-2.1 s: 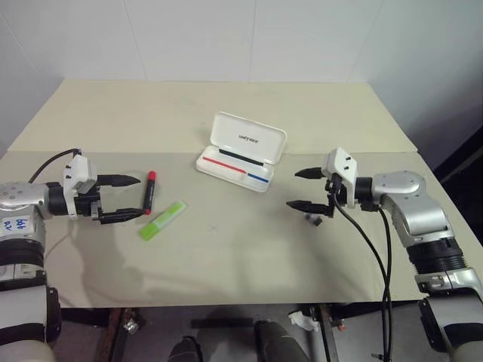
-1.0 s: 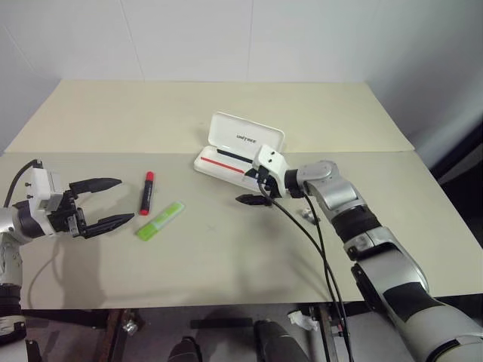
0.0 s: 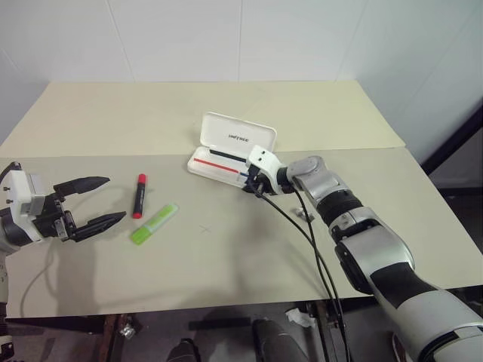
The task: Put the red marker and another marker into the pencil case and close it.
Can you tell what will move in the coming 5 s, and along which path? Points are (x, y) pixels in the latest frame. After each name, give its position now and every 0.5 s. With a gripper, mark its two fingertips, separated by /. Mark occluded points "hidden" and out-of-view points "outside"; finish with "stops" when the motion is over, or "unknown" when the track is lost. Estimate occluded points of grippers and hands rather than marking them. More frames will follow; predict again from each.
white pencil case: (232, 152) (239, 134) (232, 175) (224, 203) (229, 203) (231, 202) (230, 200) (231, 202) (232, 202) (235, 201) (238, 201)
red and black marker: (140, 196) (134, 198) (136, 198) (141, 196) (145, 194) (148, 193) (148, 193) (148, 193) (148, 193) (148, 192) (148, 189)
flat green marker: (155, 224) (149, 227) (150, 226) (156, 224) (160, 222) (162, 221) (162, 221) (162, 221) (162, 221) (165, 219) (168, 218)
left gripper: (110, 179)/(127, 213) (115, 189)/(126, 223) (113, 203)/(119, 239) (115, 207)/(122, 242) (117, 210)/(123, 246) (119, 208)/(125, 245) (119, 203)/(127, 238) (115, 192)/(132, 219) (121, 176)/(145, 191) (132, 179)/(154, 189) (142, 179)/(161, 185)
right gripper: (246, 180)/(241, 189) (249, 170)/(245, 177) (257, 208)/(254, 216) (255, 234)/(252, 242) (260, 234)/(257, 243) (258, 229)/(260, 249) (253, 215)/(258, 251) (260, 197)/(261, 234) (275, 179)/(272, 214) stops

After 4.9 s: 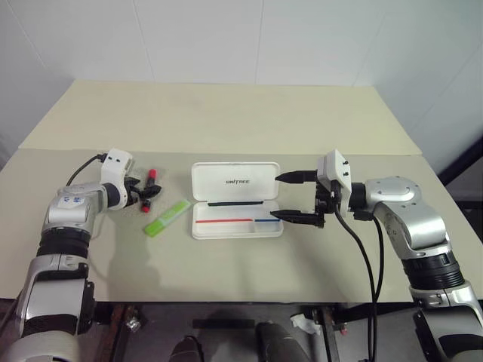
red and black marker: (149, 191) (144, 180) (159, 158) (216, 152) (234, 180) (243, 199) (245, 209) stops
flat green marker: (168, 218) (170, 217) (172, 217) (170, 218) (172, 217) (173, 217) (173, 216) (172, 217) (170, 217) (172, 216) (175, 210)
left gripper: (141, 181)/(162, 188) (145, 170)/(157, 175) (167, 148)/(172, 154) (227, 145)/(231, 154) (245, 175)/(249, 184) (254, 193)/(258, 202) (261, 196)/(264, 218) (250, 186)/(259, 215) (181, 187)/(200, 210) (167, 207)/(186, 224) (168, 207)/(180, 216)
right gripper: (275, 178)/(269, 213) (282, 179)/(277, 212) (299, 177)/(291, 207) (326, 191)/(315, 217) (329, 192)/(316, 218) (333, 193)/(318, 219) (334, 194)/(318, 220) (330, 197)/(316, 224) stops

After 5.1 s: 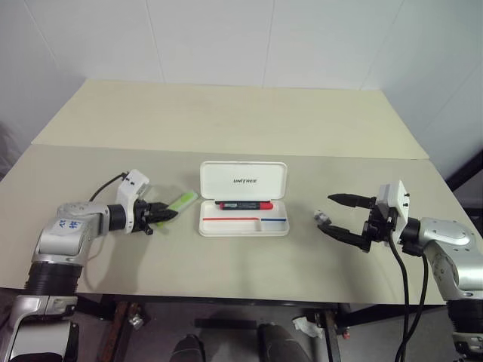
flat green marker: (175, 208) (205, 146) (241, 195) (240, 223) (233, 223) (233, 226) (233, 226) (232, 227) stops
small grey eraser: (322, 219) (321, 219) (322, 220) (322, 219) (322, 219) (322, 219) (322, 219) (320, 218) (318, 217) (321, 213) (309, 198)
left gripper: (169, 206)/(179, 213) (197, 144)/(204, 158) (236, 189)/(239, 203) (236, 217)/(238, 230) (229, 215)/(232, 230) (231, 210)/(235, 238) (225, 206)/(229, 239) (194, 200)/(196, 235) (164, 197)/(166, 235) (156, 194)/(158, 231) (152, 195)/(154, 233)
right gripper: (327, 197)/(317, 225) (327, 193)/(316, 223) (327, 196)/(316, 225) (332, 201)/(318, 230) (331, 198)/(318, 227) (331, 198)/(318, 227) (332, 201)/(314, 224) (328, 203)/(309, 223) (324, 204)/(307, 220) (319, 208)/(312, 214) (304, 194)/(301, 201)

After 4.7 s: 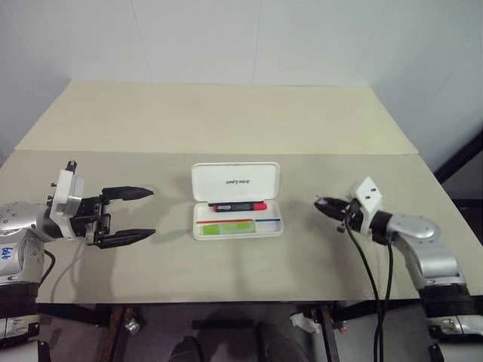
white pencil case: (237, 201) (239, 201) (238, 201) (236, 201) (234, 201) (235, 201) (234, 201) (232, 201) (239, 204) (240, 207) (243, 216)
small grey eraser: (323, 203) (300, 195) (282, 210) (270, 218) (268, 223) (270, 225) (269, 225) (268, 225) (273, 225) (275, 226) hidden
left gripper: (154, 193)/(156, 231) (150, 196)/(152, 235) (149, 203)/(152, 243) (144, 206)/(149, 246) (142, 206)/(147, 246) (144, 187)/(153, 224) (157, 162)/(163, 180) (173, 155)/(174, 158) (205, 167)/(206, 173) (205, 176)/(205, 180) (216, 197)/(217, 201)
right gripper: (318, 198)/(314, 204) (295, 191)/(292, 199) (277, 205)/(277, 215) (267, 213)/(266, 223) (264, 210)/(265, 231) (270, 185)/(270, 217) (283, 168)/(279, 201) (294, 169)/(285, 201) (304, 173)/(293, 204) (312, 173)/(301, 204) (326, 172)/(316, 203)

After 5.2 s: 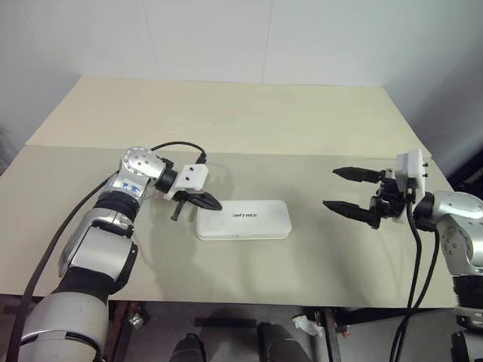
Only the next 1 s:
left gripper: (221, 206)/(222, 209) (226, 190)/(227, 193) (232, 171)/(232, 174)

